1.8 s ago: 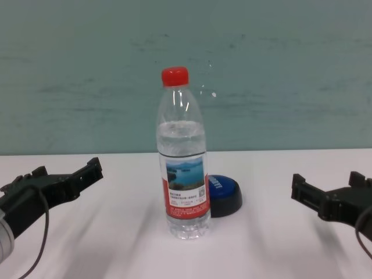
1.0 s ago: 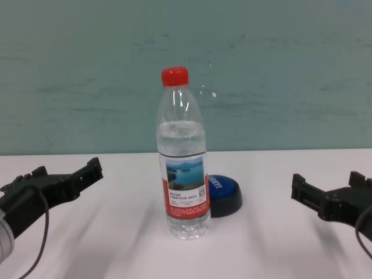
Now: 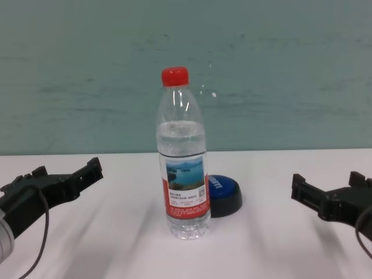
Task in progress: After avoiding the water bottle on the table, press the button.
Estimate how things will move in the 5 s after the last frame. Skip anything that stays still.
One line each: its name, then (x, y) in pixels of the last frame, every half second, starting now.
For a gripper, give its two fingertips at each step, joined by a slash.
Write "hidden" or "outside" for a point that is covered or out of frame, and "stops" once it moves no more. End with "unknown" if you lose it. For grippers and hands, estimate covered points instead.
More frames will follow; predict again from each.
robot's left gripper: (32, 157)/(85, 161) (25, 159)/(79, 164) (13, 169)/(71, 178) (33, 179)/(92, 193) (57, 183)/(116, 203) (60, 178)/(118, 204) (56, 174)/(111, 201) (63, 168)/(113, 195) (83, 154)/(129, 181) (97, 148)/(142, 175) (99, 148)/(143, 175)

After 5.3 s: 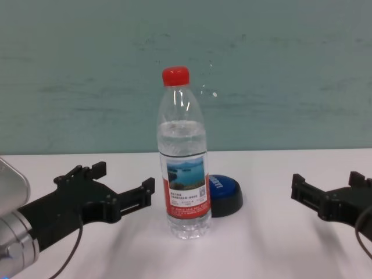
robot's left gripper: (102, 149)/(147, 176) (105, 151)/(152, 182) (74, 153)/(123, 190) (14, 160)/(64, 198) outside/(19, 193) outside/(23, 174) (9, 132)/(47, 157) (44, 121)/(79, 143) (83, 119)/(116, 140) (112, 118)/(144, 140) (123, 118)/(154, 139)

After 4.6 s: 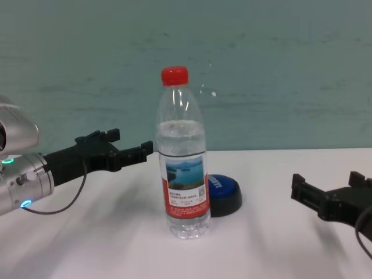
robot's left gripper: (115, 118)/(147, 139) (125, 118)/(156, 139) (133, 118)/(164, 140) (138, 119)/(168, 141) (117, 122)/(150, 141) (80, 119)/(119, 137) (65, 115)/(110, 134) (67, 124)/(116, 145) (87, 133)/(138, 156) (101, 145)/(154, 173) (91, 148)/(147, 176)

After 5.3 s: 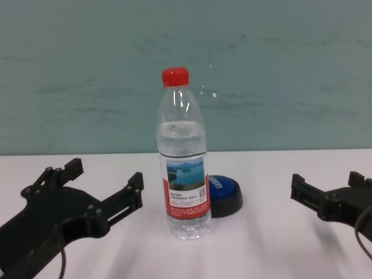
robot's left gripper: (77, 148)/(134, 174) (62, 160)/(120, 183) (60, 173)/(117, 195) (61, 182)/(117, 203) (60, 182)/(117, 204) (60, 176)/(117, 198) (60, 160)/(118, 183) (61, 158)/(117, 181) (64, 155)/(118, 179) (74, 148)/(126, 171) (74, 143)/(126, 165)

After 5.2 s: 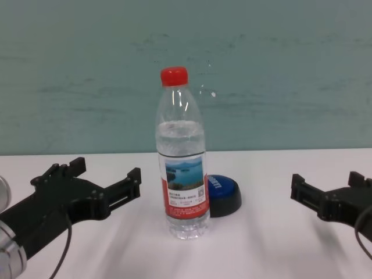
robot's right gripper: (291, 176)/(344, 174) (286, 175)/(339, 172) (268, 175)/(318, 168) (254, 176)/(300, 164) (248, 190)/(291, 173) (249, 208)/(292, 190) (249, 203)/(293, 188) (249, 199)/(293, 184) (251, 196)/(295, 181) (249, 180)/(292, 166) (248, 157)/(289, 146)

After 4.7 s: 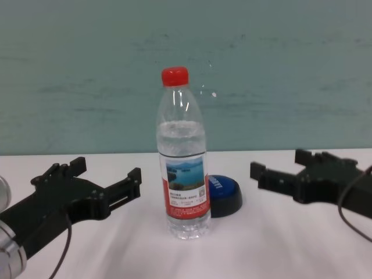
robot's right gripper: (248, 170)/(290, 157) (250, 152)/(289, 142) (252, 150)/(289, 141) (245, 152)/(281, 142) (239, 151)/(274, 142) (232, 152)/(266, 143) (228, 154)/(261, 145) (229, 158)/(262, 150) (226, 162)/(259, 154) (220, 167)/(253, 159) (219, 176)/(251, 168)

